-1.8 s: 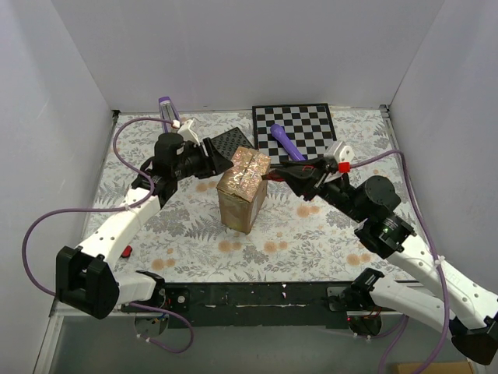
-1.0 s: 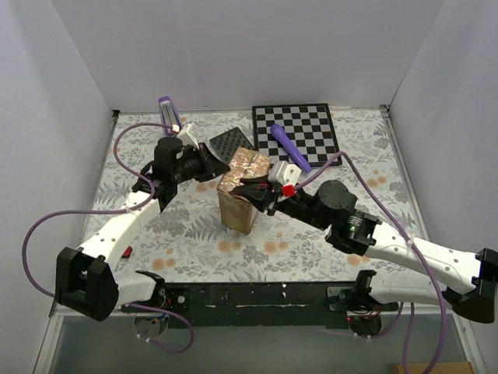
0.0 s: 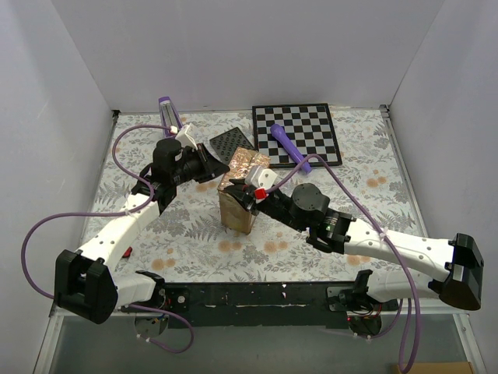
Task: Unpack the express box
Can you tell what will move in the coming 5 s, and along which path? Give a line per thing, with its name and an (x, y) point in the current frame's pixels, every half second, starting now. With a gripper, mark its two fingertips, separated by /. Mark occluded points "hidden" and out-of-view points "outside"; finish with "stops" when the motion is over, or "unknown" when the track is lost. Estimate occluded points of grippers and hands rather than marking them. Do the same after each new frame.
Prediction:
taped cardboard box: (243, 190) (245, 190) (247, 189) (248, 189) (248, 190) (248, 190) (250, 191) stops
red and black utility knife: (242, 191) (246, 192) (249, 194) (250, 195) (249, 194) (248, 194) (251, 195) (254, 197) stops
robot's left gripper: (228, 168)/(229, 167) (228, 168)/(229, 167) (229, 169)/(230, 168) (226, 171)/(233, 168) (228, 181)/(233, 179) (229, 187)/(231, 186) stops
robot's right gripper: (225, 186)/(228, 180) (226, 188)/(229, 182) (236, 190)/(239, 184) (238, 191)/(242, 185) (237, 191)/(240, 185) (235, 190)/(238, 184) (235, 191)/(238, 185) (242, 193)/(245, 187) (248, 195)/(251, 189) (252, 195)/(256, 189) (243, 189)/(247, 183)

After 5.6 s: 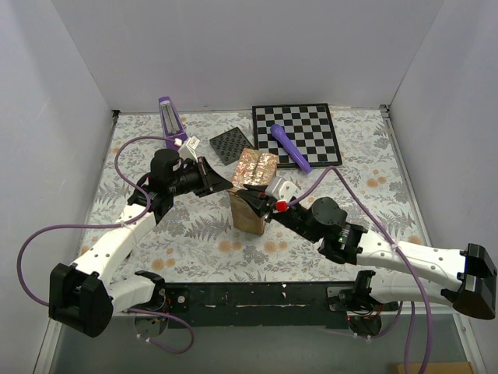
red and black utility knife: (251, 194) (257, 197) (263, 200) (267, 201) (274, 202) (276, 201) (266, 189) (259, 175) (243, 180) (228, 184) (223, 182)
robot's left gripper: (230, 184)/(231, 183) (232, 185)/(233, 185) (233, 187)/(234, 186) (233, 188)/(234, 187) (233, 188)/(234, 188) (230, 186)/(233, 184) (214, 165)/(229, 157) (200, 159)/(205, 164) (212, 180)/(213, 190) (217, 184)/(219, 193) (213, 192)/(214, 203)
robot's right gripper: (239, 191)/(243, 185) (246, 195)/(249, 189) (252, 199)/(256, 193) (256, 200)/(259, 194) (263, 202)/(267, 196) (274, 202)/(277, 196) (272, 195)/(276, 189) (267, 167)/(271, 165) (253, 171)/(253, 172) (235, 175)/(235, 175) (233, 162)/(233, 162)

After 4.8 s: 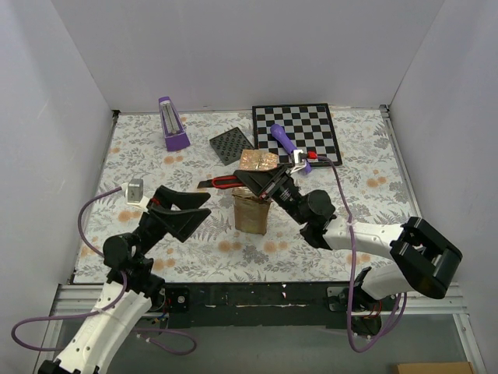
red and black utility knife: (224, 182) (222, 182) (221, 183) (224, 180) (219, 173) (186, 178) (184, 196) stops
robot's left gripper: (209, 193)/(209, 207) (215, 186)/(217, 195) (213, 176)/(213, 181) (213, 177)/(213, 179) (201, 165)/(202, 164) (174, 177)/(176, 174) (175, 195)/(176, 192) (168, 197)/(178, 178) (164, 189)/(175, 168) (191, 187)/(201, 171) (195, 186)/(206, 170)
robot's right gripper: (236, 170)/(236, 170) (227, 164)/(226, 164) (223, 171)/(222, 171) (229, 175)/(231, 169) (265, 131)/(295, 125) (297, 164)/(328, 158) (292, 185)/(321, 179) (288, 185)/(317, 178) (267, 168)/(296, 159) (247, 175)/(275, 163) (253, 184)/(277, 172)

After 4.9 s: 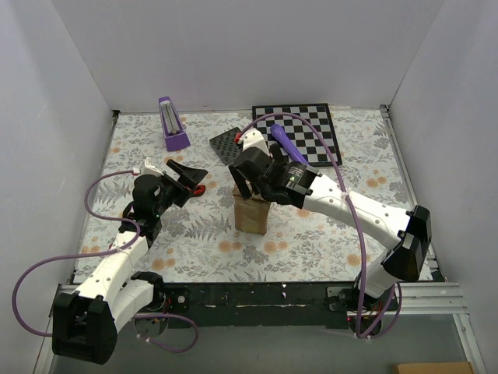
taped cardboard box: (254, 192) (263, 193) (265, 194) (265, 195) (276, 197) (280, 198) (280, 198) (280, 199) (278, 202) (270, 200) (262, 194)
robot's left gripper: (195, 187)/(206, 170) (197, 187)/(207, 171) (199, 184)/(209, 168) (202, 167)/(214, 152) (202, 170)/(215, 154) (202, 171)/(215, 155) (203, 172)/(216, 156) (204, 174)/(217, 158) (213, 175)/(229, 161) (215, 169)/(236, 156) (203, 162)/(227, 149)
robot's right gripper: (248, 183)/(274, 170) (268, 184)/(279, 179) (274, 175)/(274, 175) (278, 173)/(278, 173) (288, 179)/(295, 177) (279, 183)/(307, 175) (276, 180)/(301, 170) (291, 180)/(305, 173) (299, 179)/(299, 179) (288, 184)/(288, 184) (276, 177)/(276, 177)

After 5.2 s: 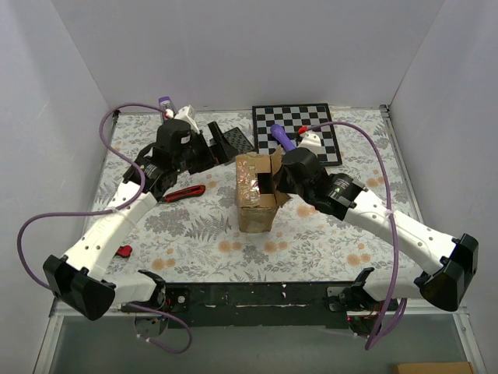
robot's left gripper: (213, 161)/(238, 151) (227, 170)/(259, 169) (221, 175)/(252, 177) (221, 171)/(250, 172) (219, 166)/(242, 166) (220, 171)/(231, 171) (228, 171)/(231, 171) (228, 174)/(230, 174) (225, 174)/(226, 174) (231, 173)/(233, 173) (237, 172)/(239, 172)
robot's right gripper: (276, 177)/(276, 177) (273, 173)/(273, 173) (273, 173)/(273, 173) (273, 173)/(273, 173) (273, 173)/(273, 173) (273, 173)/(273, 173) (272, 172)/(282, 172) (280, 172)/(280, 172) (283, 176)/(296, 176) (282, 152)/(301, 145) (245, 170)/(257, 152)

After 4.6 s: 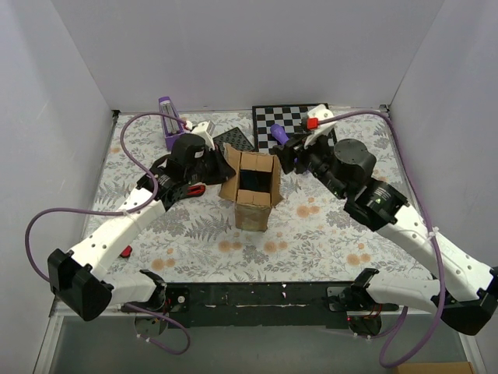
taped cardboard box: (253, 189) (254, 191) (255, 193) (255, 195) (255, 196) (255, 197) stops
robot's left gripper: (233, 173)/(235, 172) (237, 172)/(239, 172) (240, 174)/(241, 174) (240, 175)/(241, 175) (239, 176)/(241, 176) (239, 178)/(241, 178) (239, 181)/(240, 181) stops
robot's right gripper: (274, 146)/(292, 135) (242, 178)/(252, 160) (251, 177)/(260, 159) (258, 176)/(267, 160) (260, 169)/(264, 163) (267, 154)/(268, 152) (267, 150)/(271, 147) (272, 157)/(283, 148) (266, 140)/(280, 130) (249, 177)/(256, 169) (249, 193)/(259, 181)

